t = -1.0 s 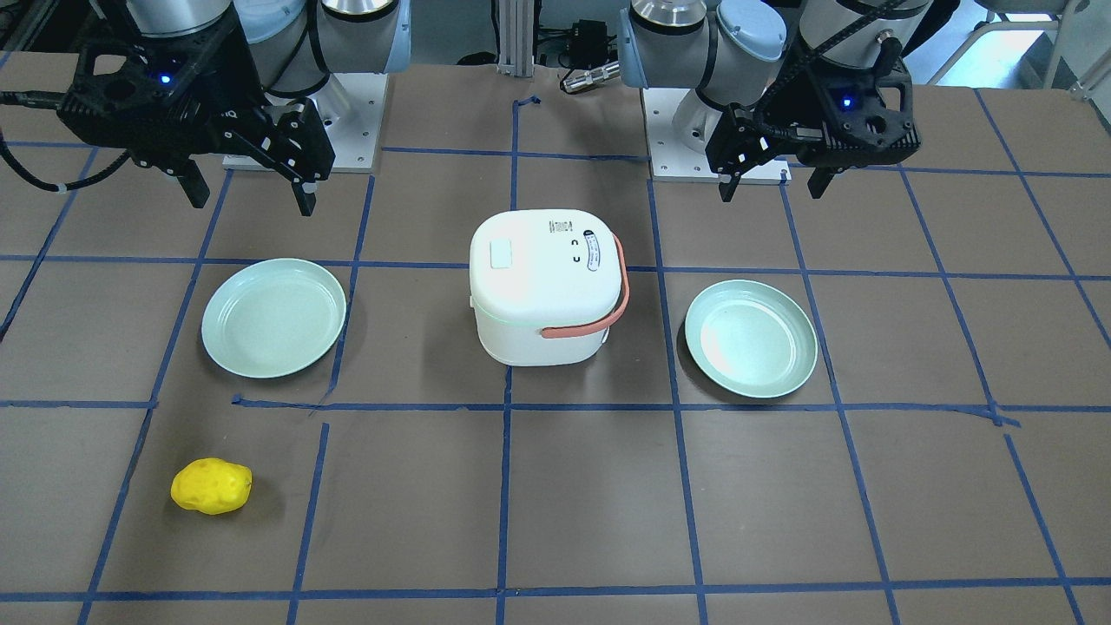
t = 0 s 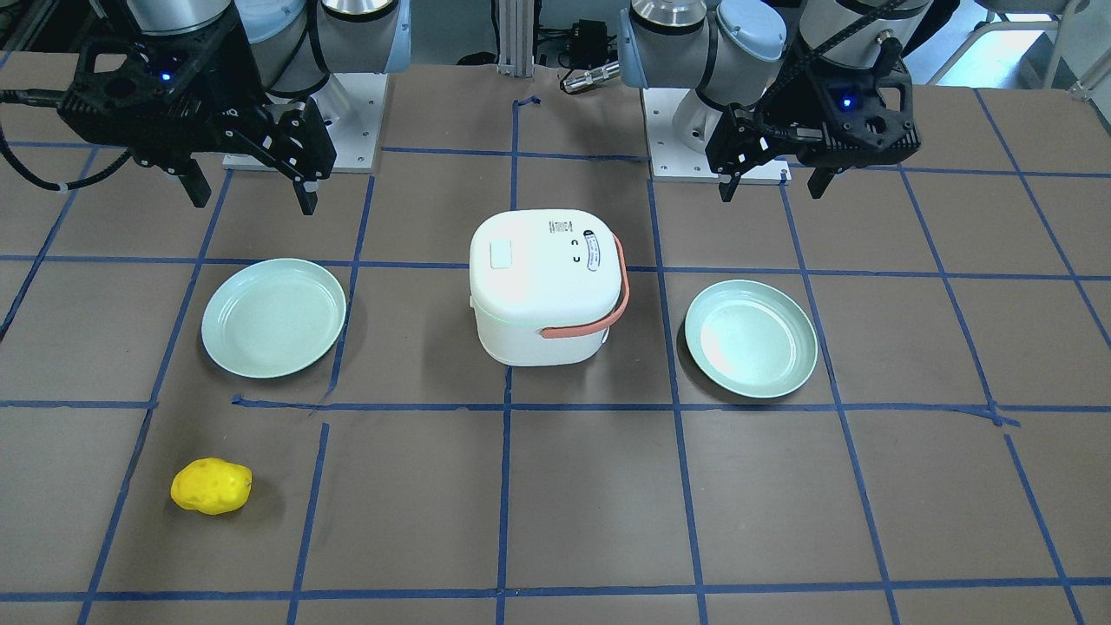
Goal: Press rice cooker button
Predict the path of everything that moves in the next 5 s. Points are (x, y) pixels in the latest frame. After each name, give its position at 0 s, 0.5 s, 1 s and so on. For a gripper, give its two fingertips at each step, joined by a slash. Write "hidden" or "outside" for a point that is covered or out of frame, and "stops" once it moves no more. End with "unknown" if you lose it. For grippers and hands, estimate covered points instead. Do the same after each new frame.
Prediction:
robot's right gripper: (307, 209)/(208, 201) (310, 209)/(212, 200) (327, 209)/(239, 204) (393, 212)/(357, 211) (449, 215)/(445, 215) (479, 230)/(479, 230) (489, 248)/(489, 248) (495, 255)/(495, 255) (499, 258)/(499, 258) (501, 258)/(500, 258) (484, 244)/(469, 244)

